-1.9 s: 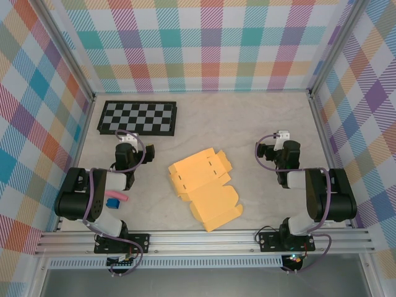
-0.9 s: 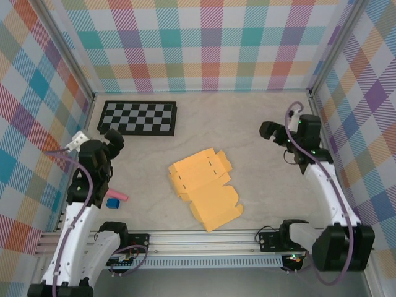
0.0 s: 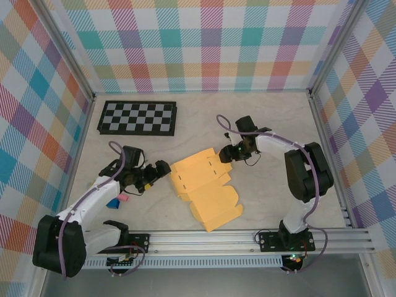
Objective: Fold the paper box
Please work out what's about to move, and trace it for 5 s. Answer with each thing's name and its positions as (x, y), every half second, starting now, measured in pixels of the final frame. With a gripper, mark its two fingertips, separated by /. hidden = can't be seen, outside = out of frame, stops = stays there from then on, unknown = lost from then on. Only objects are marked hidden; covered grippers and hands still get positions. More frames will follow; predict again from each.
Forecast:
yellow paper box: (205, 187) (210, 184) (217, 180) (221, 177) (221, 177) (220, 176) (219, 174) (220, 166) (218, 164) (216, 161) (219, 158)
robot's left gripper: (153, 183)/(169, 172) (164, 179)/(181, 169) (184, 166)/(194, 162) (183, 166)/(186, 165) (186, 162)/(186, 162) (187, 162)/(187, 162) (187, 159)/(187, 159) (187, 152)/(187, 152) (186, 149)/(186, 149) stops
robot's right gripper: (222, 160)/(231, 158) (227, 157)/(228, 157) (238, 154)/(238, 154) (243, 153)/(246, 153) (241, 149)/(248, 149) (203, 181)/(213, 179) (202, 167)/(213, 167) (196, 128)/(204, 132) (195, 135)/(205, 139) (197, 141)/(207, 144) (195, 166)/(207, 163)

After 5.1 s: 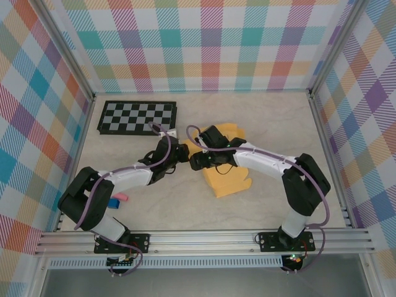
yellow paper box: (220, 157) (223, 163) (224, 164) (227, 164) (225, 165) (223, 166) stops
robot's left gripper: (187, 148)/(187, 148) (190, 152)/(190, 152) (189, 153)/(189, 153) (192, 153)/(192, 153) (191, 153)/(191, 153) stops
robot's right gripper: (194, 164)/(205, 160) (198, 164)/(206, 161) (197, 166)/(208, 162) (201, 169)/(211, 167) (206, 169)/(214, 167) (209, 170)/(218, 169) (213, 173)/(222, 171) (212, 148)/(227, 151) (195, 133)/(209, 138) (194, 140)/(207, 144) (204, 150)/(215, 152)

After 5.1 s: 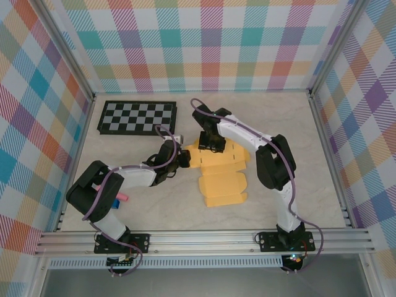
yellow paper box: (220, 168) (218, 164) (218, 161) (217, 161) (217, 157) (216, 148) (215, 138) (216, 140) stops
robot's left gripper: (188, 154)/(188, 154) (187, 150)/(187, 150) (186, 149)/(186, 149) (185, 147)/(185, 147) (183, 149)/(189, 149) (170, 145)/(184, 145) (167, 147)/(182, 150) (168, 140)/(182, 147) (184, 138)/(193, 147) (186, 137)/(194, 149) (184, 142)/(190, 153)
robot's right gripper: (205, 149)/(216, 150) (217, 126)/(229, 131) (208, 123)/(216, 137) (210, 130)/(212, 135) (212, 135)/(212, 135) (213, 138)/(213, 138) (208, 124)/(208, 124) (210, 129)/(210, 129) (208, 127)/(208, 127) stops

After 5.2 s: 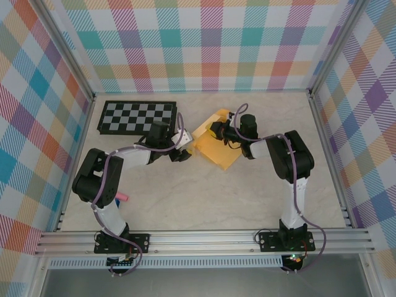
yellow paper box: (219, 139) (220, 139) (222, 139) (222, 140) (223, 140) (225, 142) (225, 142) (226, 142) (224, 145) (221, 148) (218, 151)
robot's left gripper: (185, 141)/(190, 152) (191, 139)/(195, 147) (193, 139)/(198, 147) (194, 143)/(200, 151) (196, 143)/(201, 147) (201, 142)/(205, 146) (201, 141)/(206, 145) (201, 138)/(206, 141) (200, 135)/(206, 138) (201, 133)/(205, 134) (204, 131)/(205, 132)
robot's right gripper: (207, 128)/(207, 128) (207, 128)/(207, 128) (208, 128)/(208, 128) (209, 128)/(209, 128) (210, 128)/(210, 128) (212, 129)/(212, 129) (214, 129)/(214, 129) (215, 128)/(215, 128) (215, 129)/(215, 129) (216, 133)/(216, 133) (215, 137)/(216, 142)

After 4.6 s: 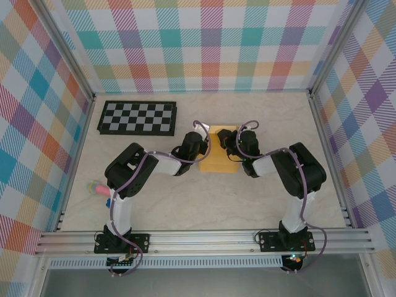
yellow paper box: (220, 148) (218, 151) (215, 154) (213, 157) (212, 157) (210, 157) (209, 157) stops
robot's right gripper: (216, 133)/(216, 133) (216, 137)/(217, 142) (242, 127)/(248, 137) (250, 139)/(259, 144) (247, 150)/(256, 153) (241, 154)/(249, 156) (231, 154)/(238, 154) (226, 158)/(233, 157) (225, 160)/(233, 156) (224, 155)/(230, 151) (224, 150)/(230, 147)

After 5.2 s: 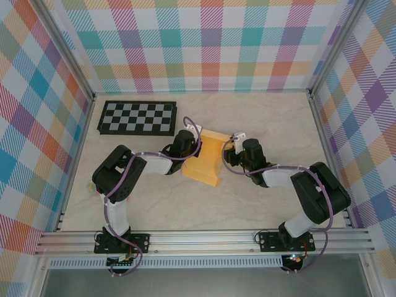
yellow paper box: (207, 156) (209, 155) (211, 156) (210, 156) (209, 157) (207, 157) (207, 163) (206, 170) stops
robot's left gripper: (197, 138)/(198, 138) (197, 138)/(197, 138) (197, 139)/(198, 139) (197, 139)/(198, 140) (196, 142)/(198, 143) (182, 134)/(196, 137) (166, 118)/(178, 117) (184, 141)/(194, 140) (184, 150)/(194, 148) (185, 144)/(196, 142) (189, 139)/(200, 137)
robot's right gripper: (224, 150)/(231, 147) (225, 146)/(232, 144) (224, 144)/(231, 142) (222, 146)/(231, 144) (224, 145)/(229, 144) (222, 145)/(225, 145) (205, 143)/(206, 140) (199, 154)/(199, 150) (199, 156)/(200, 147) (204, 156)/(207, 146) (206, 154)/(210, 146)

